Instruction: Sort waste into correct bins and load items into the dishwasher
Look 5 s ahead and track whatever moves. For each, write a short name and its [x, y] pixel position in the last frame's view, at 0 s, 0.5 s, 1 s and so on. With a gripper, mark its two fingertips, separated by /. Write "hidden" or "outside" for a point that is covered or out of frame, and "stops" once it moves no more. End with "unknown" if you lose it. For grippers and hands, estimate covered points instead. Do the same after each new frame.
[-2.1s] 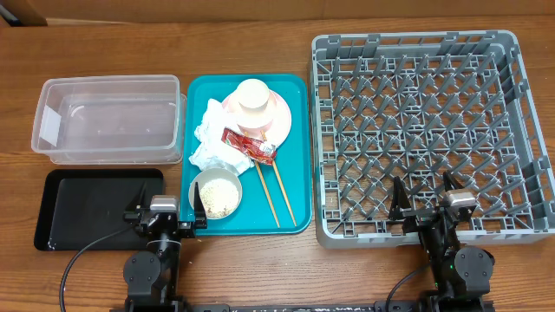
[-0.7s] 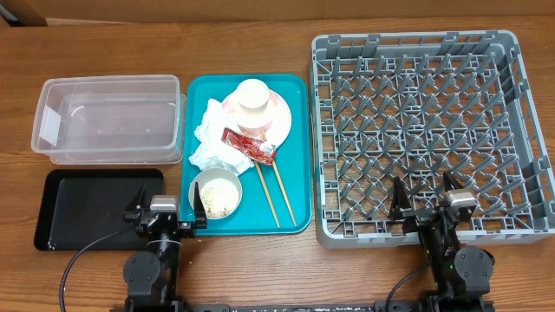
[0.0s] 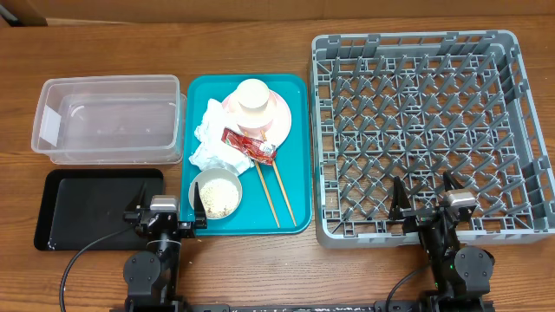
robot's left gripper: [147, 183]/[195, 184] [147, 183]/[195, 184] [150, 183]/[198, 184] [166, 179]/[208, 183] [157, 175]/[204, 175] [206, 155]/[216, 151] [233, 160]/[257, 152] [241, 168]/[265, 156] [248, 161]/[266, 151] stops

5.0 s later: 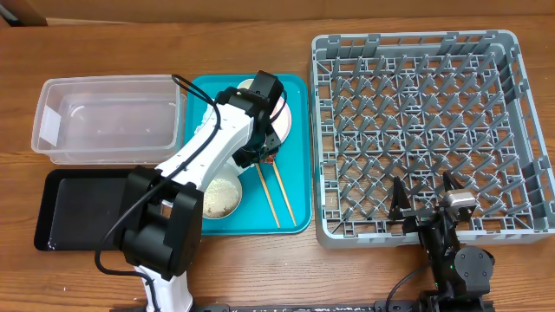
red snack wrapper: [249, 146] [250, 145] [207, 138] [164, 131] [135, 128] [127, 131] [127, 131] [127, 131] hidden [127, 131] [127, 131]
robot's left gripper: [249, 160]/[264, 153] [251, 158]/[259, 154] [254, 154]/[254, 154] [181, 126]/[181, 126] [123, 135]/[124, 134] [112, 139]/[121, 122] [104, 127]/[118, 107] [156, 136]/[180, 121] [193, 138]/[219, 132] [201, 149]/[226, 145] [202, 158]/[224, 155]

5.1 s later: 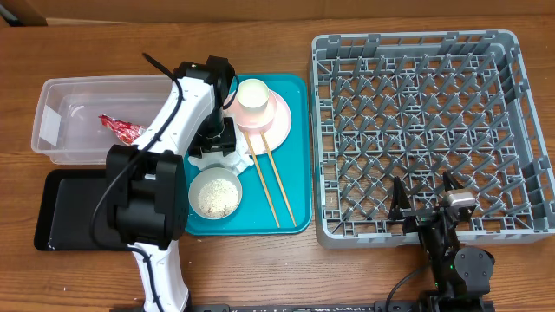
crumpled white napkin: [219, 140] [219, 140] [219, 140] [219, 140] [220, 141] [221, 143] [221, 143] [213, 121] [177, 95] [142, 108] [145, 121]
robot's left gripper: [202, 157]/[223, 155] [201, 155]/[222, 152] [201, 163]/[222, 161] [207, 160]/[216, 160] [193, 161]/[230, 159] [195, 161]/[229, 160] [212, 165]/[212, 165] [208, 122]/[209, 122] [155, 105]/[155, 105] [132, 117]/[132, 117] [135, 132]/[140, 129]

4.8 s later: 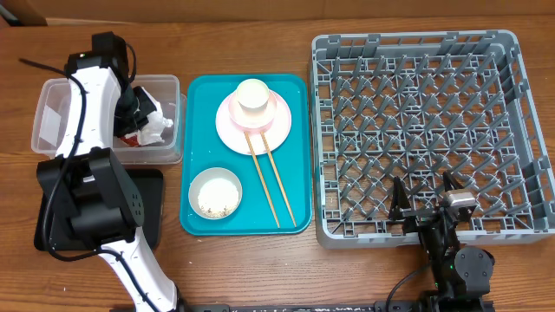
crumpled white napkin: [147, 120] [141, 123] [136, 126] stops
small grey bowl: [215, 193] [215, 193] [215, 193] [215, 193] [215, 193] [215, 193] [215, 193] [215, 192] [216, 189] [217, 188] [225, 186]
white rice: [218, 198] [218, 198] [218, 198] [218, 198] [218, 198] [218, 198] [218, 198] [218, 196] [218, 194] [219, 193] [227, 191]
robot's left gripper: [139, 130]/[139, 130] [128, 136]/[147, 123] [149, 116]/[174, 102] [215, 141]/[240, 137] [224, 175]/[247, 177] [229, 189]/[251, 190] [234, 195]/[250, 196] [241, 190]/[247, 191] [242, 192]/[245, 192] [243, 195]/[243, 195] [255, 192]/[255, 192]

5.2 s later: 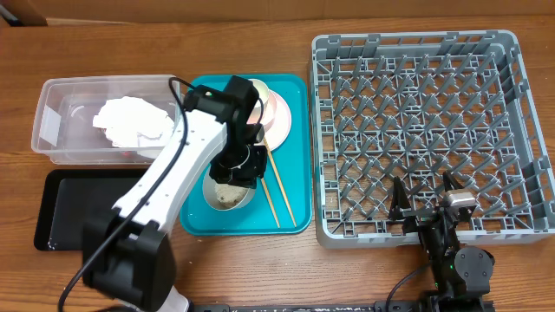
small grey bowl: [229, 185] [193, 180] [150, 177] [120, 177] [97, 188] [88, 188] [86, 185] [87, 184] [98, 185] [134, 173] [171, 161]
white rice: [231, 190] [194, 185] [148, 187] [120, 199] [111, 218] [107, 222] stops
robot's left gripper: [254, 187]/[254, 187] [220, 176]/[221, 176] [148, 159]/[148, 159] [125, 164]/[125, 164] [95, 183]/[95, 183] [85, 185]/[85, 185] [83, 182]/[83, 182] [81, 182]/[81, 182] [91, 183]/[91, 183] [130, 149]/[130, 148] [187, 152]/[188, 152]

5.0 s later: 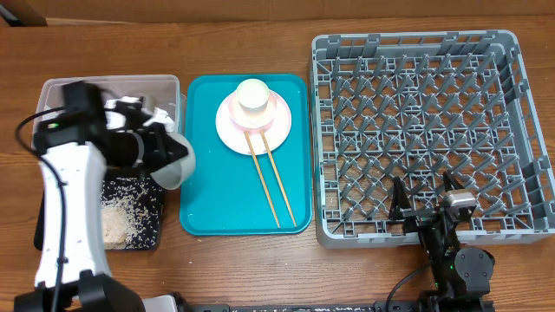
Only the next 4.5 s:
small grey bowl: [171, 161] [215, 172] [213, 186] stops
robot's left gripper: [187, 152]/[188, 152] [239, 171]/[239, 171] [240, 188]/[240, 188] [226, 190]/[246, 189] [215, 129]/[246, 126] [170, 110]/[217, 97] stops
robot's right gripper: [396, 178]/[443, 172] [396, 178]/[443, 172] [396, 178]/[443, 172] [396, 178]/[443, 172] [396, 178]/[443, 172] [396, 178]/[443, 172] [408, 175]/[456, 174] [393, 178]/[439, 168] [407, 171]/[458, 155] [370, 131]/[410, 122]

